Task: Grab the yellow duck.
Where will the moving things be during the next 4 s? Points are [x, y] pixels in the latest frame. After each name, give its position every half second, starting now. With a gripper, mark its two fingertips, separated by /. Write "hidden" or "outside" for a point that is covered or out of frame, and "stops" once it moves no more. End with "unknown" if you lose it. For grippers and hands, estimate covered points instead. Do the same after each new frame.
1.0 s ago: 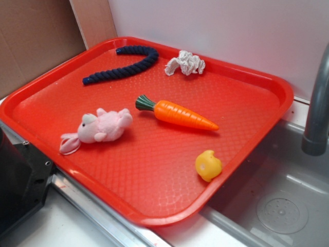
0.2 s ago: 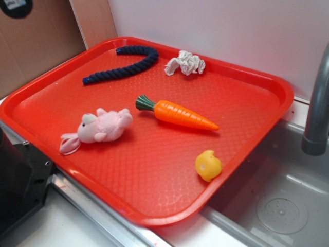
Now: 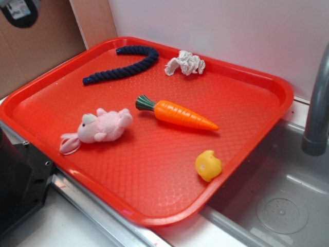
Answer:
yellow rubber duck: [209, 166] [209, 166] [209, 166] [209, 166] [209, 166] [208, 166] [202, 159] [142, 98] [82, 36]
robot's right gripper: [46, 2]/[43, 19] [110, 35]/[96, 61] [161, 84]/[147, 112] [190, 122]/[175, 150] [213, 151]/[195, 182] [219, 164]/[208, 189] [211, 153]/[205, 171] [159, 87]/[164, 98] [84, 40]/[99, 45]

